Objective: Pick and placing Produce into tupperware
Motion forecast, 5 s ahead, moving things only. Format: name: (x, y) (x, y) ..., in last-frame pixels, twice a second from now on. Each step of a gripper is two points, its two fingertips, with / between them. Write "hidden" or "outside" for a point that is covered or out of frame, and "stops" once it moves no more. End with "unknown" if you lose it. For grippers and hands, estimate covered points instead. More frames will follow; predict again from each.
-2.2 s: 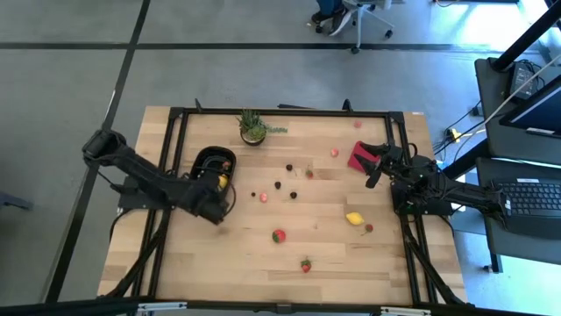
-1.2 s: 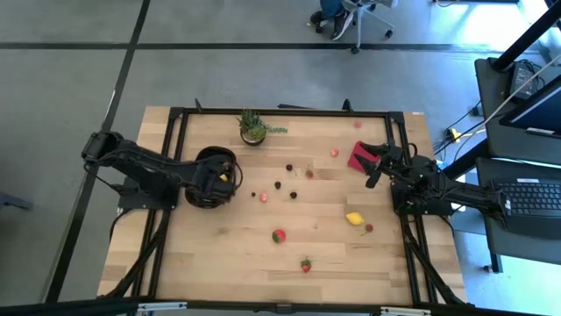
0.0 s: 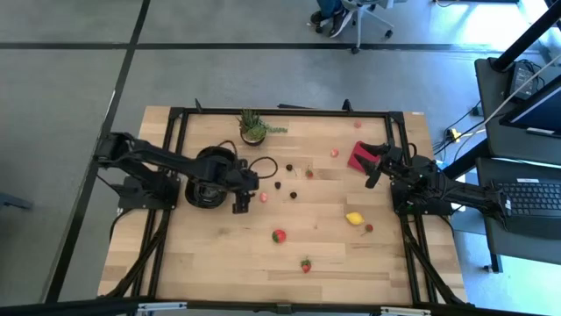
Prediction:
robot's left gripper: (253, 184)/(254, 195) (254, 186)/(254, 197) (254, 190)/(254, 201) (254, 190)/(254, 201) (253, 190)/(254, 201) (253, 191)/(254, 201) (253, 194)/(253, 200) (253, 197)/(253, 199) (228, 188)/(228, 189) (214, 186)/(215, 187) (247, 182)/(249, 188)

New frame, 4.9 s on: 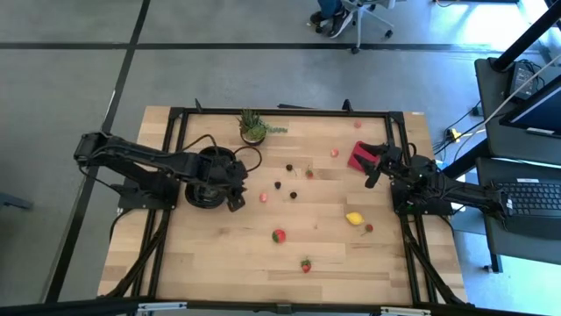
small pink strawberry: (263, 197) (263, 197) (263, 197) hidden hidden hidden hidden hidden hidden hidden (216, 159)
robot's left gripper: (244, 184)/(246, 189) (263, 176)/(267, 189) (265, 190)/(266, 202) (264, 193)/(264, 204) (264, 196)/(264, 201) (237, 164)/(240, 168) (212, 156)/(216, 158) (209, 158)/(215, 160) (207, 154)/(218, 159) (253, 155)/(260, 168) (272, 192)/(273, 211)

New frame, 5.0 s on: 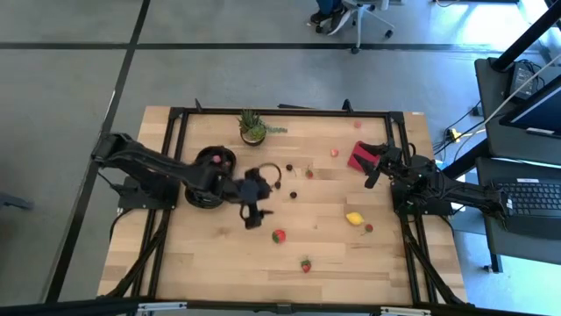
robot's left gripper: (272, 192)/(273, 211) (283, 219)/(282, 241) (283, 222)/(285, 243) (282, 225)/(285, 245) (282, 226)/(285, 245) (280, 228)/(282, 238) (280, 222)/(282, 232) (231, 171)/(239, 177) (208, 156)/(218, 159) (211, 160)/(220, 163) (211, 161)/(220, 165)

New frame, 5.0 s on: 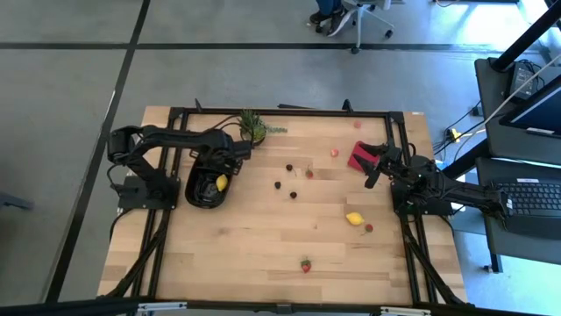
robot's left gripper: (211, 161)/(220, 165) (208, 159)/(222, 166) (256, 154)/(265, 168) (298, 214)/(296, 233) (309, 233)/(304, 252) (293, 216)/(291, 234) (272, 191)/(272, 209) (270, 199)/(269, 217) (270, 199)/(268, 217) (268, 204)/(266, 222) (268, 204)/(266, 222)
robot's right gripper: (353, 155)/(358, 145) (353, 155)/(358, 145) (353, 155)/(358, 145) (353, 155)/(359, 145) (353, 155)/(358, 145) (355, 176)/(353, 163) (339, 180)/(340, 166) (318, 200)/(316, 186) (315, 245)/(309, 231) (314, 275)/(304, 265) (312, 274)/(302, 264)

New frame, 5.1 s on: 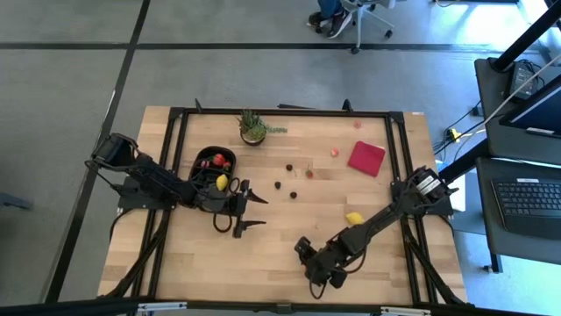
red strawberry with green leaves: hidden hidden hidden (288, 218) (277, 197) (273, 195) (271, 195) (270, 194) (269, 185) (247, 165) hidden
robot's left gripper: (268, 204)/(266, 222) (268, 204)/(266, 222) (268, 204)/(266, 222) (268, 205)/(266, 223) (270, 191)/(270, 209) (275, 189)/(274, 207) (276, 191)/(275, 204) (276, 190)/(275, 198) (274, 183)/(275, 191) (251, 158)/(254, 164) (220, 156)/(226, 160)
robot's right gripper: (312, 273)/(302, 263) (312, 270)/(304, 262) (310, 263)/(304, 257) (288, 226)/(286, 219) (275, 205)/(275, 199) (270, 201)/(270, 195) (269, 200)/(268, 194) (269, 200)/(268, 194) (273, 205)/(272, 194) (285, 205)/(285, 192) (282, 195)/(284, 183)

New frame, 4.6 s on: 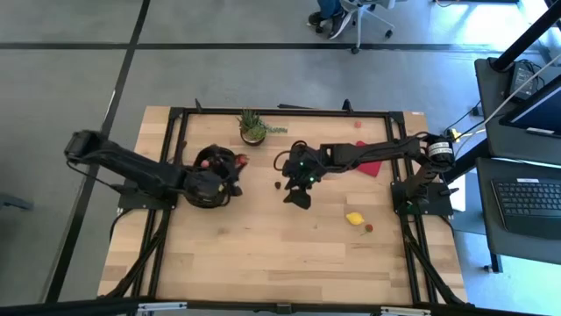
red strawberry with green leaves: (241, 160) hidden hidden hidden hidden hidden hidden hidden hidden (213, 161) (213, 161)
dark blackberry: (278, 185) (278, 185) (278, 185) (278, 185) (278, 185) (278, 185) (277, 185) (271, 186) (258, 186) (250, 186) (250, 187)
robot's left gripper: (243, 155)/(246, 162) (219, 157)/(225, 161) (218, 158)/(225, 163) (225, 157)/(231, 163) (243, 171)/(246, 180) (243, 172)/(246, 180) (243, 172)/(246, 180) (244, 173)/(245, 182) (246, 180)/(244, 187) (250, 184)/(249, 187) (251, 184)/(250, 188)
robot's right gripper: (284, 202)/(285, 190) (282, 195)/(284, 183) (282, 192)/(283, 179) (282, 195)/(280, 181) (276, 190)/(275, 176) (277, 192)/(276, 179) (277, 190)/(277, 183) (268, 189)/(268, 183) (251, 193)/(251, 187) stops

